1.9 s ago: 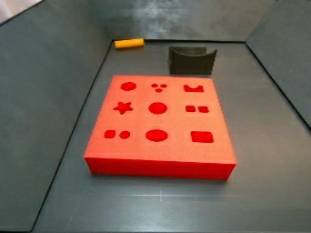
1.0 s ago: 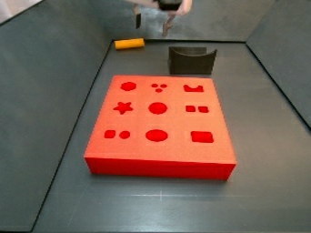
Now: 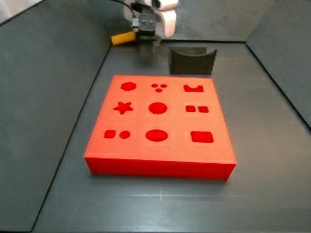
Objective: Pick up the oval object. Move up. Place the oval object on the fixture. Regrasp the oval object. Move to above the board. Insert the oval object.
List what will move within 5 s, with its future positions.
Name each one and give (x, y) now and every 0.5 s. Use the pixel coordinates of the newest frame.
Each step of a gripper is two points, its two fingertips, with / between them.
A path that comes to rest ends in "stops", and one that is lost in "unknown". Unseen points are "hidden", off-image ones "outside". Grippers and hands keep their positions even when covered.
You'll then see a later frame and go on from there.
gripper: (155, 53)/(139, 44) (153, 43)/(137, 35) (149, 45)/(137, 35) (146, 42)/(142, 32) (145, 39)/(143, 29) (143, 41)/(145, 31) (142, 44)/(144, 33) (138, 44)/(143, 34) (137, 48)/(142, 38) (132, 48)/(139, 38) (131, 51)/(139, 41)

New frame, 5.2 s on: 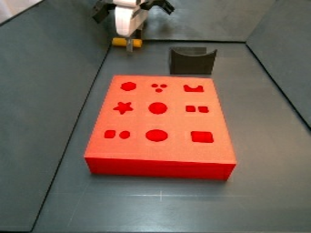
yellow oval peg: (127, 42) (127, 42) (126, 43) (125, 44) (125, 44) (126, 40) (126, 36) (126, 25) (125, 12) hidden (128, 0)
gripper: (131, 51)/(139, 41) (132, 50)/(139, 41) (131, 53)/(138, 43) (133, 50)/(136, 46) (134, 50)/(137, 46) (135, 50)/(138, 46) (135, 41)/(138, 37) (135, 30)/(138, 26) (134, 16)/(138, 13) outside outside

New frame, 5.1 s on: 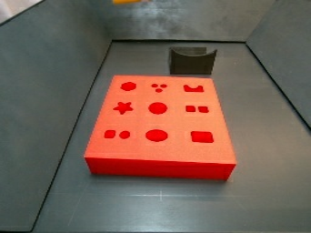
yellow oval peg: (128, 0) (148, 4) (167, 7) (182, 8) (192, 2) (195, 0) (194, 5) (193, 27) (192, 49) (190, 55) (190, 55)
gripper: (147, 1)/outside (167, 11)/(160, 8) (188, 16)/(175, 14) (201, 5)/(186, 7) (203, 2)/(189, 4) (202, 3)/(188, 3) (201, 11)/(187, 11) (198, 36)/(185, 36) (197, 56)/(185, 56) (206, 57)/(179, 57) (210, 38)/(181, 38)

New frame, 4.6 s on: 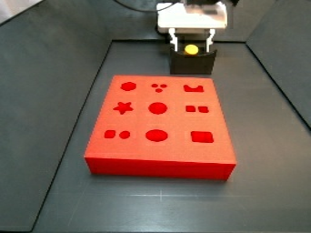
gripper: (207, 53)/(180, 53) (211, 33)/(182, 34) (215, 22)/(184, 21) (223, 1)/outside (222, 3)/outside (221, 1)/outside outside outside outside (209, 18)/(178, 17) (206, 39)/(177, 40)

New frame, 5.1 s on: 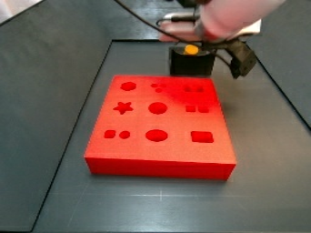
yellow oval peg: (190, 55) (190, 55) (189, 53) (190, 32) (192, 10) (191, 0) hidden hidden hidden hidden (146, 4)
gripper: (205, 43)/(177, 44) (205, 51)/(178, 52) (198, 51)/(185, 52) (197, 32)/(184, 32) (200, 5)/(186, 7) outside outside outside outside outside outside

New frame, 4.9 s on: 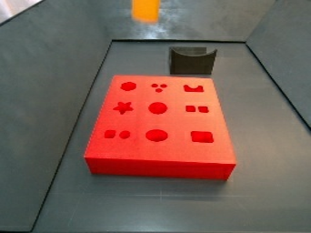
yellow oval peg: (146, 0) (146, 20) (145, 41) (145, 42) (158, 70) (166, 91) (166, 99) (164, 105) (161, 113) (158, 124) (167, 142)
red board with shaped holes: (160, 125) (160, 125) (160, 125) (160, 125) (160, 125) (160, 125) (160, 125) (160, 125) (159, 124) (158, 125) (167, 135)
gripper: outside (165, 10)/(135, 7) (161, 34)/(133, 32) (160, 36)/(133, 35) (175, 71)/(150, 71) (185, 87)/(161, 87) (180, 91)/(155, 91) (177, 98)/(153, 98) (174, 104)/(151, 104) (171, 117)/(149, 118) (179, 136)/(156, 137)

